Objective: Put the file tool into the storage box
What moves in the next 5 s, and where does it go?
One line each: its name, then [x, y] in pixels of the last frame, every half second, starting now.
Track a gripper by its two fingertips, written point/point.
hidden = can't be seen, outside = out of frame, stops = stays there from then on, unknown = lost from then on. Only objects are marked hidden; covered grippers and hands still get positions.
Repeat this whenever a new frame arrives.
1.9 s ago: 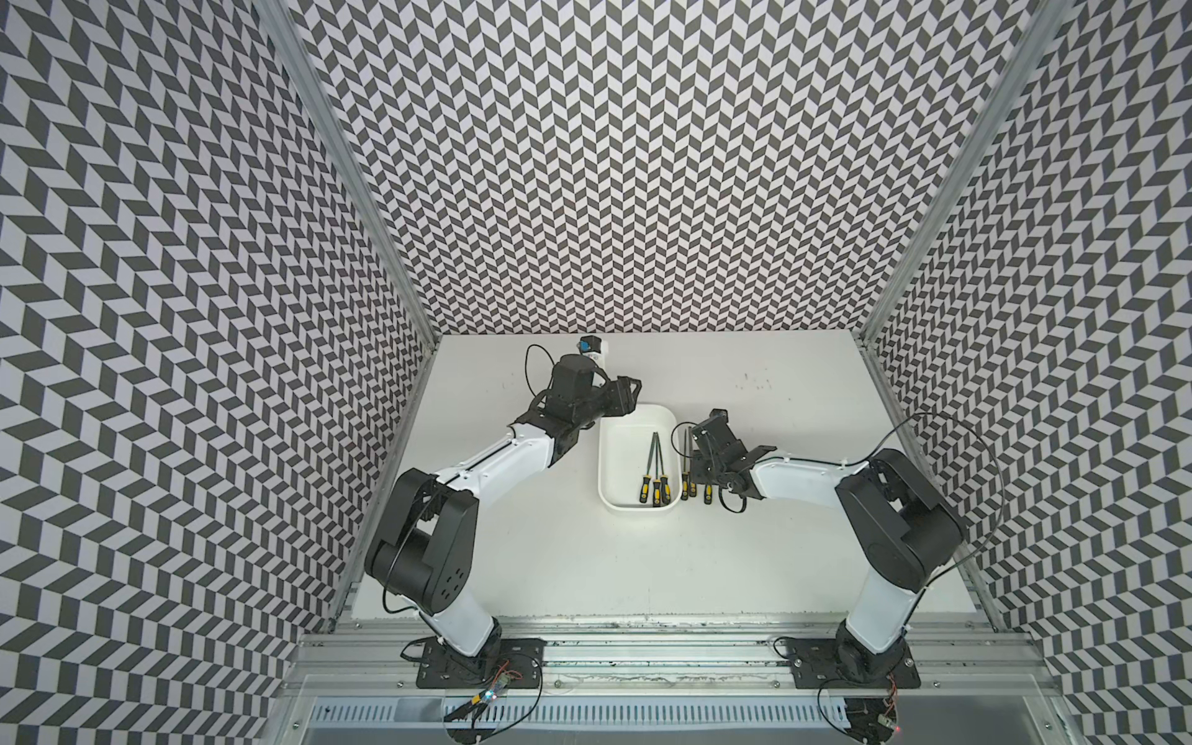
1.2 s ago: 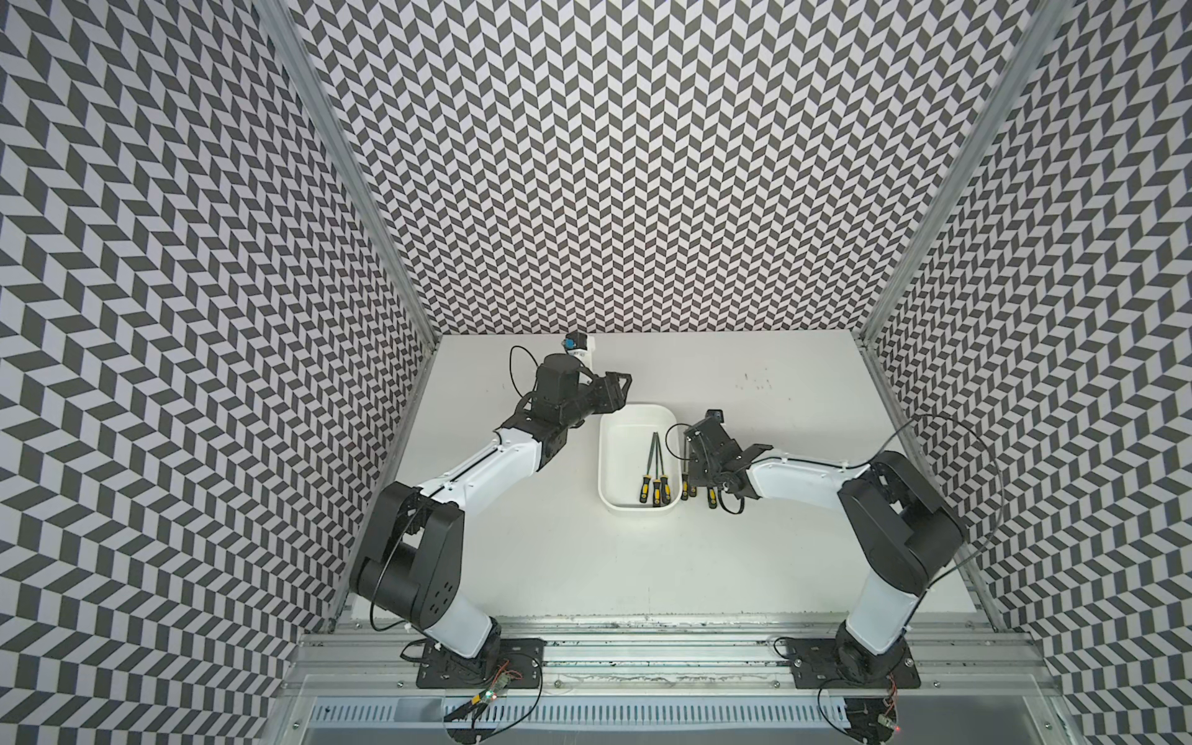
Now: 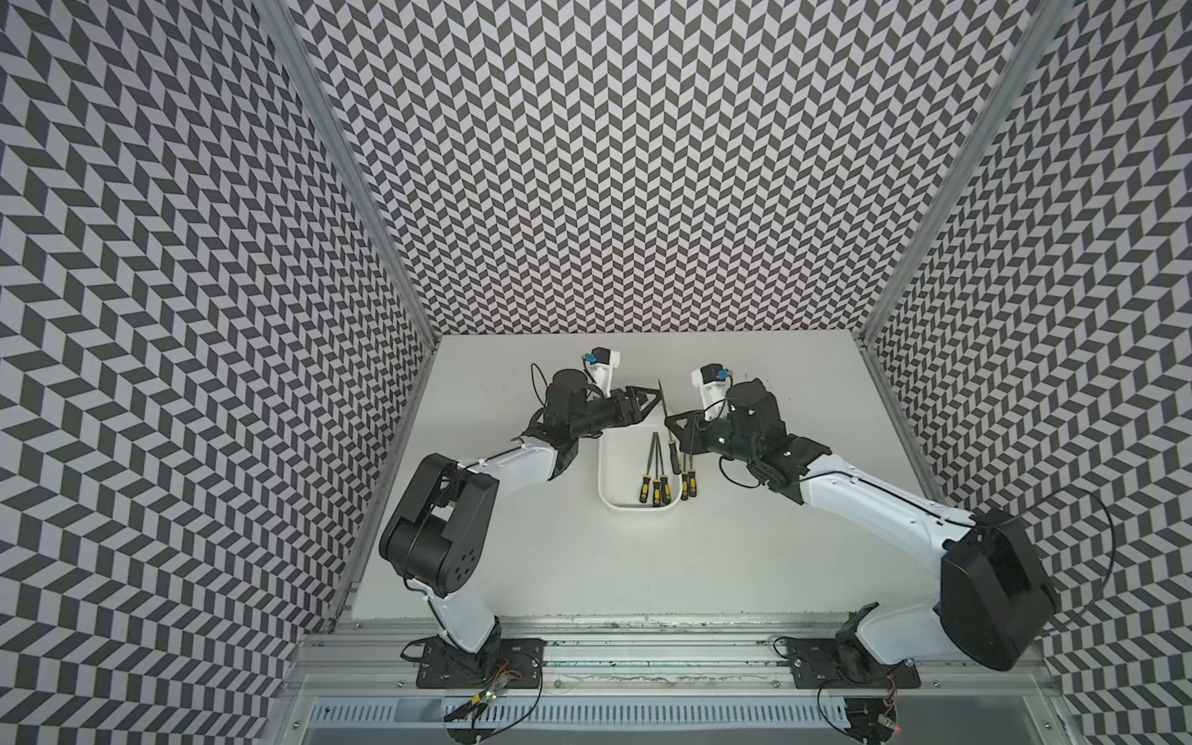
file with black-yellow handle: [669, 427] [669, 420] [683, 412] [680, 414] [677, 415] [674, 415] [662, 421] [648, 440] [643, 458] [639, 453] [621, 466]
robot's left gripper: [648, 398]/[663, 395] [652, 401]/[668, 399] [649, 391]/[666, 392] [660, 397]/[677, 398] [674, 398]/[679, 398] [677, 397]/[678, 397] [658, 399]/[659, 399] [642, 436]/[643, 436] [643, 442]/[644, 442] [641, 441]/[642, 441] [619, 452]/[620, 452]
robot's right gripper: [666, 421]/[667, 421] [667, 411]/[668, 411] [680, 404]/[681, 404] [676, 407]/[677, 407] [675, 408]/[676, 408] [672, 408]/[679, 408] [689, 393]/[707, 395] stops

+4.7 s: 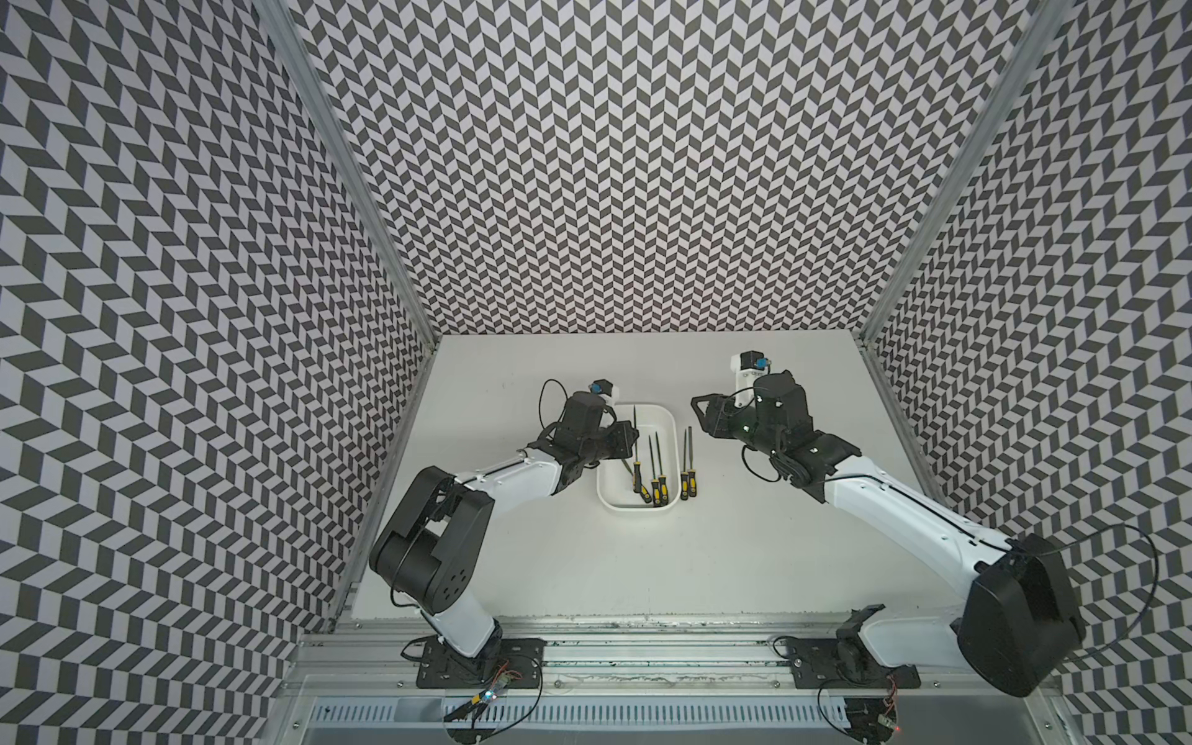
robot's left gripper: [637, 435]/[638, 435] [618, 451]/[619, 451] [632, 440]/[635, 440] [622, 434]/[638, 432] [595, 388]/[611, 383] [574, 383]/[590, 378] [567, 380]/[583, 375] stops
robot's right gripper: [691, 401]/[710, 403] [693, 400]/[711, 402] [696, 399]/[715, 401] [694, 400]/[715, 403] [692, 436]/[711, 440] [695, 456]/[713, 460] [689, 463]/[707, 466] [687, 464]/[705, 465] [691, 465]/[703, 465] [690, 466]/[704, 466] [693, 479]/[709, 479]

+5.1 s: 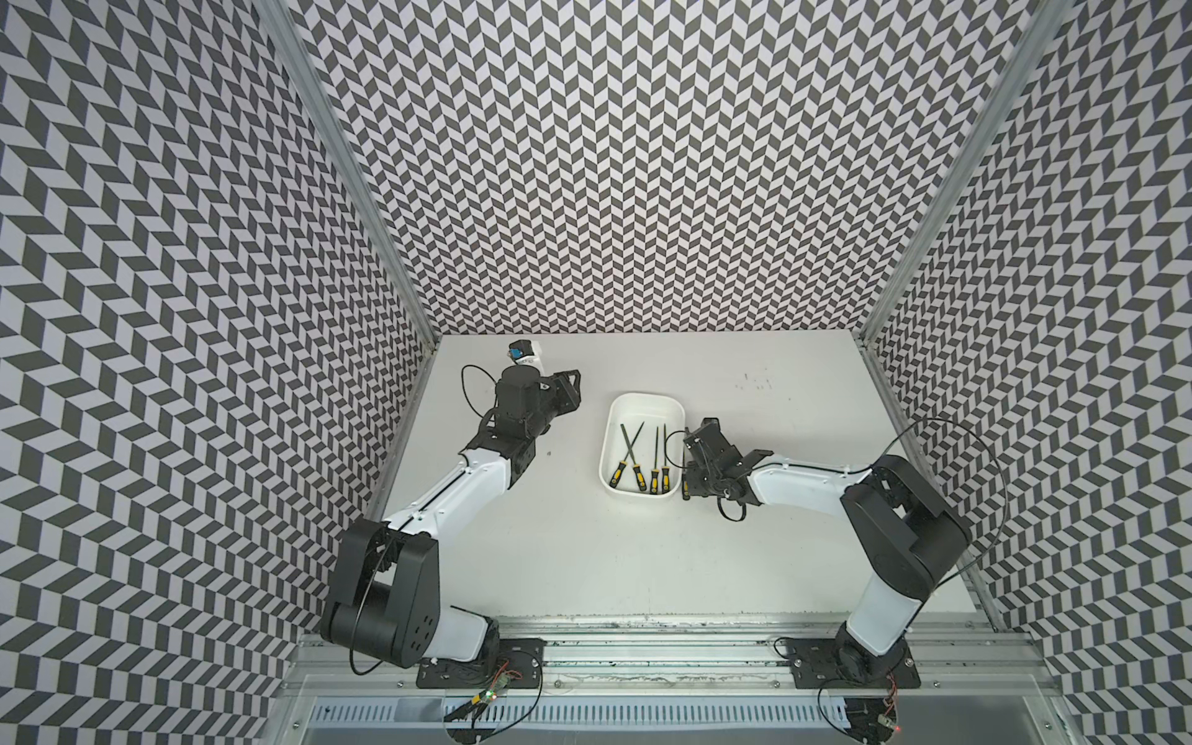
file with black-yellow handle: [698, 464] [699, 447] [693, 410] [669, 411] [659, 408] [655, 415] [644, 436] [648, 451] [650, 458] stops
robot's left gripper: [563, 379]/[578, 373] [573, 377]/[588, 371] [613, 387]/[626, 384] [663, 396]/[675, 397] [674, 395]/[674, 395] [661, 399]/[662, 399] [648, 430]/[649, 430] [656, 448]/[657, 448] [648, 455]/[662, 455] [644, 446]/[660, 446] [640, 407]/[657, 407]
robot's right gripper: [694, 477]/[708, 477] [705, 471]/[711, 471] [691, 434]/[696, 434] [670, 426]/[674, 425] [662, 429]/[666, 428] [672, 432]/[686, 430] [680, 433]/[695, 432] [683, 433]/[700, 432] [686, 433]/[703, 432] [687, 433]/[704, 433] [696, 445]/[714, 447]

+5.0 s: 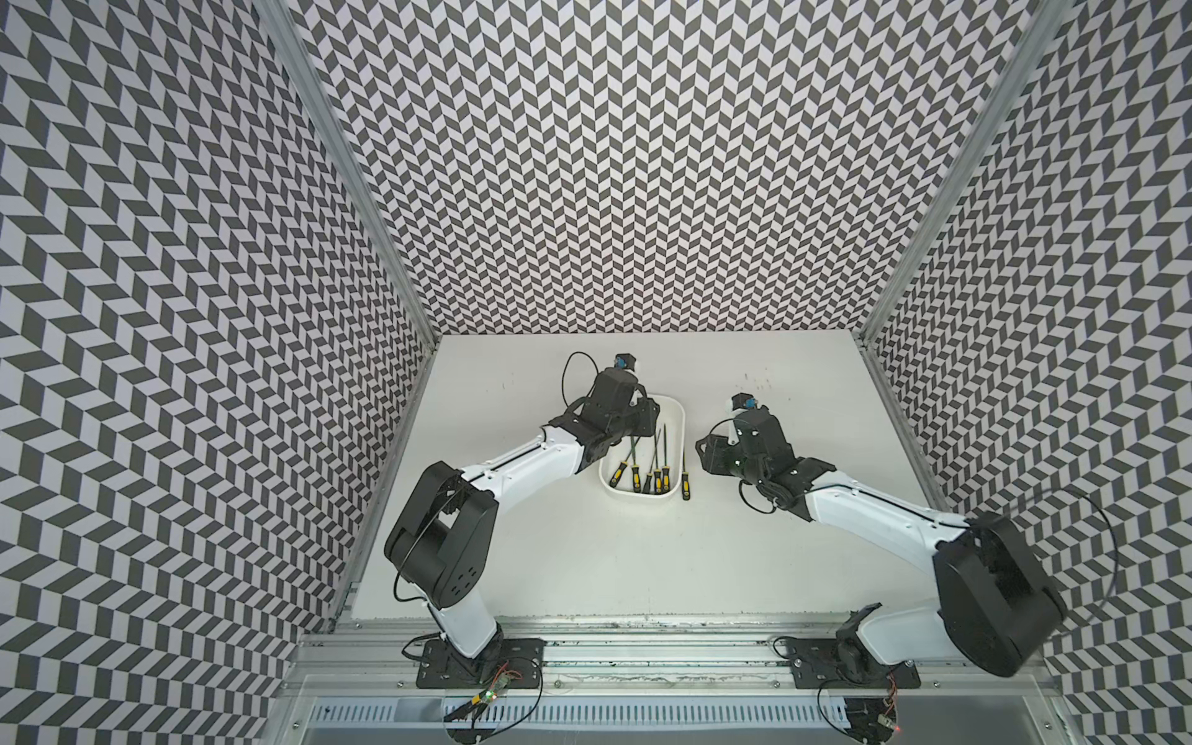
file with black-yellow handle: [685, 466] [685, 466] [684, 466] [684, 466] [687, 463] [681, 443] [668, 416] [658, 407] [652, 403] [633, 412] [624, 439]
robot's left gripper: [640, 407]/[657, 408] [613, 380]/[630, 378] [606, 378]/[623, 375] [604, 374]/[621, 372] [604, 374]/[621, 371] [616, 384]/[632, 381] [652, 391]/[666, 392] [658, 398]/[672, 399] [671, 395]/[672, 395] [629, 389]/[631, 389] [620, 435]/[622, 435]
robot's right gripper: [696, 445]/[714, 447] [687, 471]/[705, 472] [674, 488]/[692, 487] [680, 480]/[699, 479] [689, 479]/[696, 479] [697, 429]/[704, 429] [672, 437]/[678, 437] [657, 432]/[663, 431] [657, 431]/[669, 429] [678, 422]/[696, 420] [683, 432]/[701, 430]

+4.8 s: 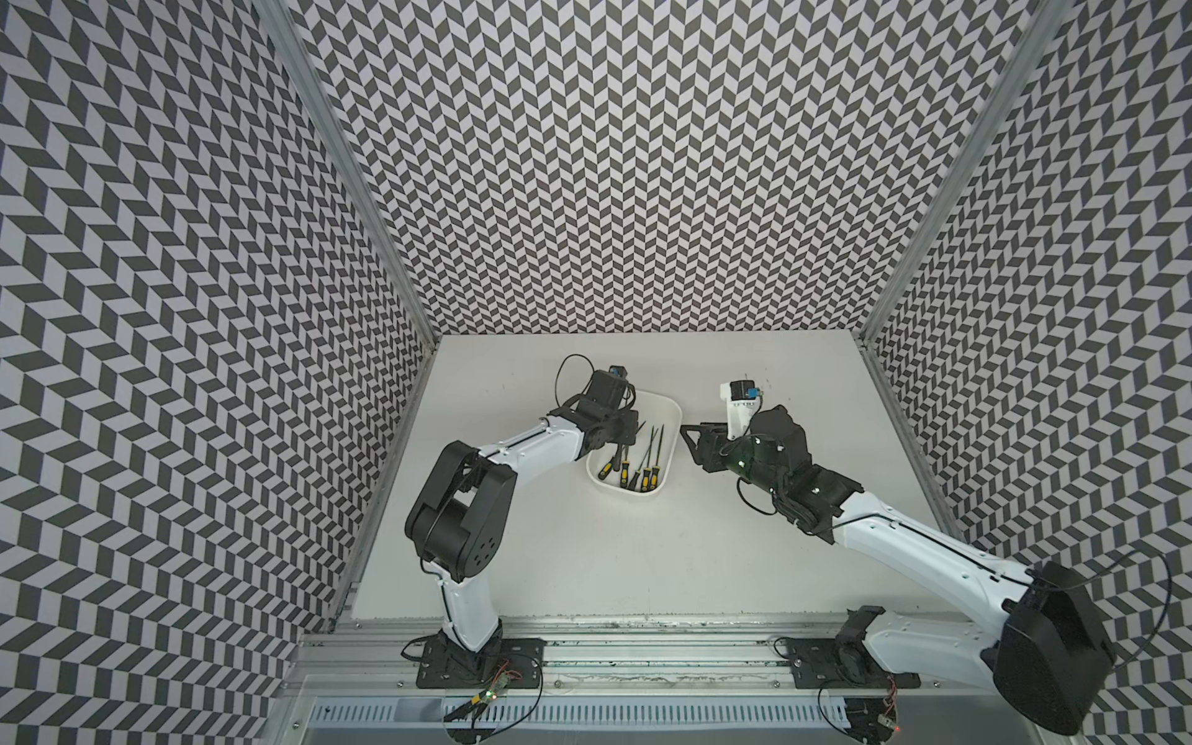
robot's left gripper: [626, 423]/[628, 423] [618, 434]/[619, 434] [611, 431]/[627, 434] [603, 394]/[624, 396] [560, 379]/[582, 377] [469, 386]/[518, 371] [452, 413]/[501, 399] [445, 430]/[493, 417] [477, 413]/[527, 414] [487, 409]/[537, 413] [491, 410]/[540, 416]
robot's right gripper: [681, 428]/[700, 426] [685, 430]/[704, 429] [688, 427]/[707, 426] [710, 420]/[728, 424] [739, 416]/[761, 422] [770, 406]/[815, 426] [793, 413]/[844, 428] [798, 428]/[848, 438] stops

